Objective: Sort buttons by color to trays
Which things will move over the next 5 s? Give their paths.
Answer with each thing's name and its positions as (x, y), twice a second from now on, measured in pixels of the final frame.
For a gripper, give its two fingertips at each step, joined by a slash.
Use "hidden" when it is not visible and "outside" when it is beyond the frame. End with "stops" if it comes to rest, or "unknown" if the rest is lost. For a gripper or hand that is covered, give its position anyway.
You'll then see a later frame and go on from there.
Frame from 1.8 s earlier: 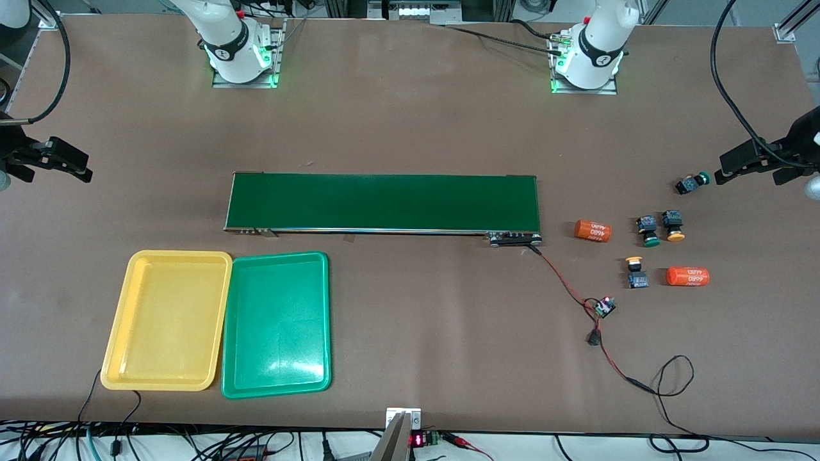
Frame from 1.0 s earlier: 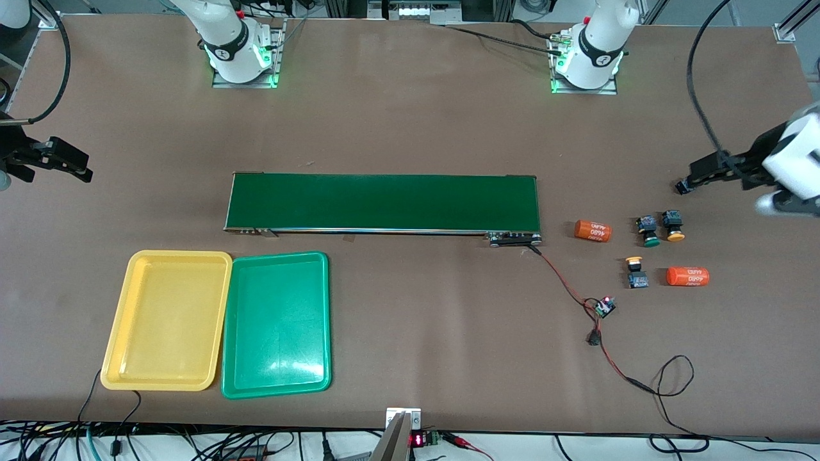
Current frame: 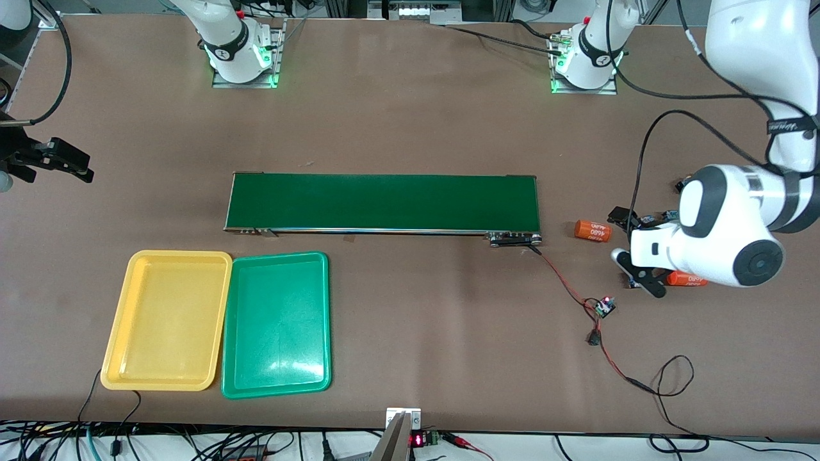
orange cylinder: (593, 230) (593, 230) (593, 230) (593, 230) (593, 230) (595, 231) (597, 232) (596, 234) (575, 217) (540, 204) (521, 199)
robot's left gripper: (611, 219)/(636, 244) (599, 221)/(614, 251) (591, 210)/(601, 242) (589, 217)/(595, 250) (593, 213)/(597, 245) (588, 218)/(589, 243) (594, 224)/(595, 241) (593, 226)/(594, 243) (571, 209)/(568, 227) (532, 192)/(529, 210) (520, 191)/(518, 209)
robot's right gripper: (35, 178)/(89, 178) (36, 178)/(89, 179) (37, 178)/(90, 179) (41, 178)/(93, 180) (45, 179)/(97, 182) (48, 180)/(99, 183) (57, 183)/(107, 185) (61, 183)/(110, 186) stops

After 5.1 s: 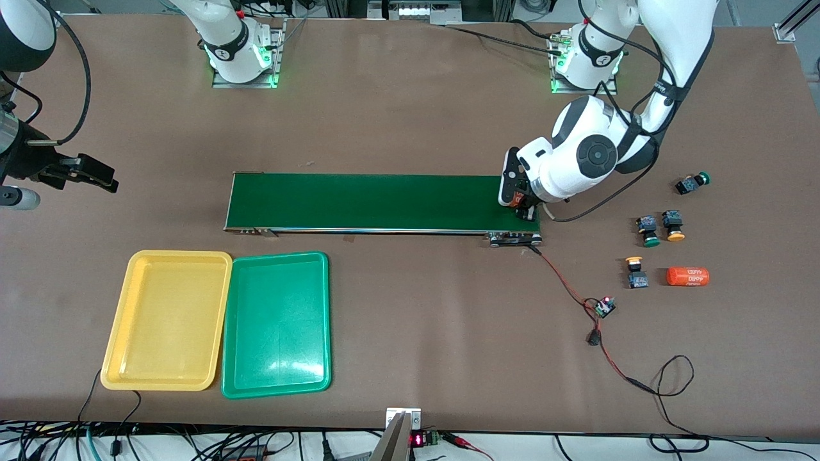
orange cylinder: (518, 199) (513, 201) (508, 201) (504, 202) (499, 202) (494, 202) (488, 202) (483, 202) (477, 202) (472, 202) (467, 202)
robot's left gripper: (518, 192)/(515, 209) (513, 194)/(510, 211) (515, 189)/(511, 218) (552, 193)/(554, 229) (605, 219)/(612, 256) (633, 246)/(648, 280) (631, 245)/(661, 262) (638, 253)/(673, 263) (637, 254)/(671, 262) (621, 238)/(655, 249) (636, 253)/(670, 259)
robot's right gripper: (65, 185)/(113, 188) (66, 186)/(114, 189) (64, 186)/(112, 189) (61, 186)/(109, 190) (57, 185)/(105, 190) (37, 185)/(87, 191) (29, 184)/(79, 190) stops

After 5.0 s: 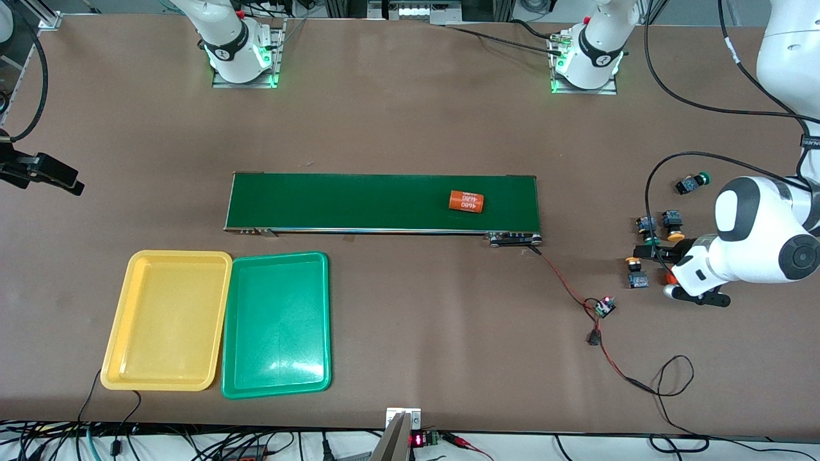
orange cylinder: (466, 202) (460, 201) (455, 201) (449, 201) (444, 201) (439, 201) (433, 201) (428, 201) (423, 201) (418, 201) (412, 201)
yellow-capped push button: (637, 271) (637, 271) (637, 271) (637, 271) (636, 271) (631, 263) (621, 251) (605, 238) hidden hidden hidden
robot's left gripper: (635, 254)/(669, 259) (621, 259)/(653, 262) (620, 268)/(652, 270) (621, 273)/(652, 276) (627, 276)/(642, 277) (628, 270)/(642, 271) (613, 252)/(628, 255) (602, 239)/(613, 250) (573, 226)/(578, 241) (560, 212)/(567, 226) (528, 197)/(538, 209)
robot's right gripper: (29, 184)/(79, 191) (38, 186)/(87, 192) (53, 192)/(101, 197) (55, 194)/(103, 197) stops

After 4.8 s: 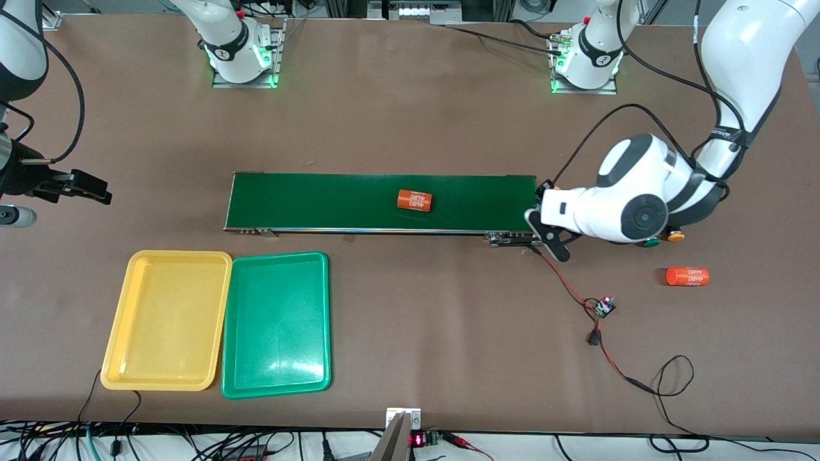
orange cylinder: (414, 201) (409, 201) (404, 201) (398, 200) (393, 200) (388, 200) (383, 200) (378, 200) (374, 200) (369, 200) (364, 200)
yellow-capped push button: hidden (518, 190) hidden (514, 205) (509, 206) (504, 207) (502, 207) (498, 207) (493, 207) (488, 207) (484, 207)
robot's left gripper: (538, 200)/(548, 212) (515, 193)/(526, 203) (508, 193)/(522, 199) (518, 212)/(532, 216) (502, 209)/(516, 212) (500, 209)/(528, 215) (527, 219)/(564, 221) (534, 222)/(571, 220) (571, 242)/(605, 238) (600, 246)/(634, 242) (609, 245)/(644, 243)

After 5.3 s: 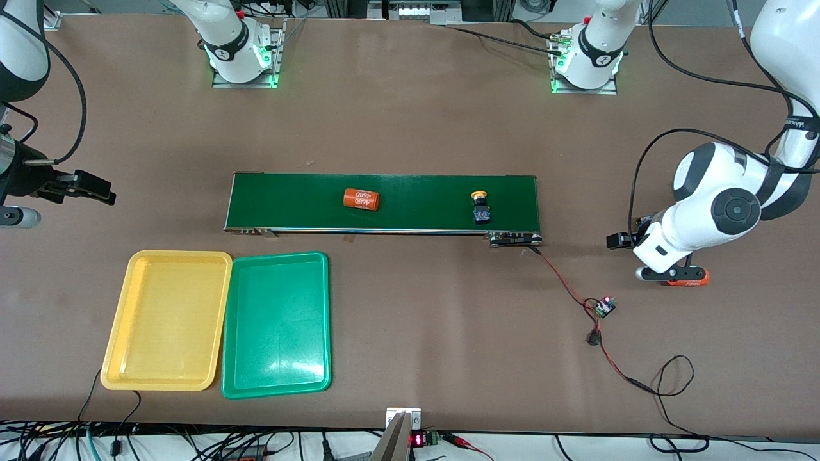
orange cylinder: (361, 200) (356, 200) (351, 199) (346, 199) (340, 199) (335, 199) (328, 199) (323, 199) (317, 199) (310, 199) (305, 199)
yellow-capped push button: (480, 207) (475, 207) (470, 207) (465, 207) (459, 207) (454, 207) (448, 207) (442, 207) (436, 207) (429, 206) (424, 206)
green-capped push button: (648, 230) (648, 230) (648, 230) (648, 230) (648, 230) (648, 230) (648, 231) (643, 234) (598, 234) (538, 215) hidden
robot's left gripper: (613, 245)/(650, 244) (624, 241)/(663, 239) (636, 234)/(675, 231) (634, 224)/(670, 222) (629, 217)/(662, 217) (629, 223)/(661, 223) (629, 224)/(649, 224) (629, 227)/(643, 227) (587, 222)/(602, 225) (529, 203)/(544, 208) (507, 190)/(522, 195)
robot's right gripper: (64, 199)/(111, 200) (66, 197)/(113, 198) (70, 196)/(116, 198) (72, 195)/(117, 197) (83, 192)/(126, 194) (86, 189)/(128, 194) (87, 189)/(129, 194) (96, 187)/(138, 190) (116, 188)/(158, 189) (171, 199)/(206, 199) (200, 207)/(235, 210)

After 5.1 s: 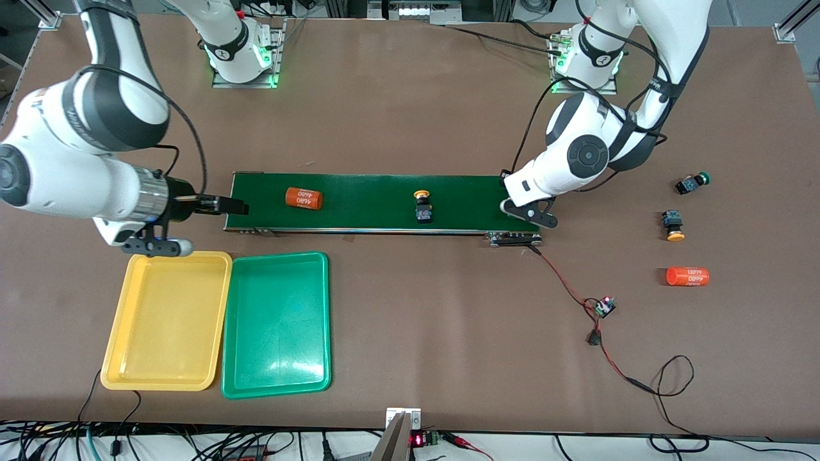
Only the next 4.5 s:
orange cylinder: (304, 199) (298, 199) (293, 199) (287, 199) (283, 199) (273, 197) (270, 197) (265, 197) (260, 197) (254, 197)
yellow-capped push button: (423, 206) (417, 206) (412, 206) (406, 206) (400, 206) (395, 206) (389, 206) (383, 206) (379, 206) (373, 206)
green-capped push button: hidden hidden hidden (501, 204) (495, 204) (489, 204) (484, 204) (479, 204) (474, 204) (468, 204)
robot's left gripper: (507, 190)/(521, 195) (504, 190)/(518, 195) (505, 195)/(538, 206) (601, 223)/(637, 234) (651, 235)/(677, 261) (667, 248)/(680, 283) (687, 256)/(698, 290) (684, 261)/(693, 295) (685, 259)/(693, 292) (682, 268)/(686, 290)
robot's right gripper: (209, 208)/(244, 210) (241, 214)/(277, 214) (238, 207)/(272, 207) (258, 195)/(292, 196) (295, 188)/(328, 192) (312, 191)/(346, 193) (313, 197)/(348, 193) (316, 198)/(352, 194) (332, 202)/(367, 198) (333, 204)/(368, 199)

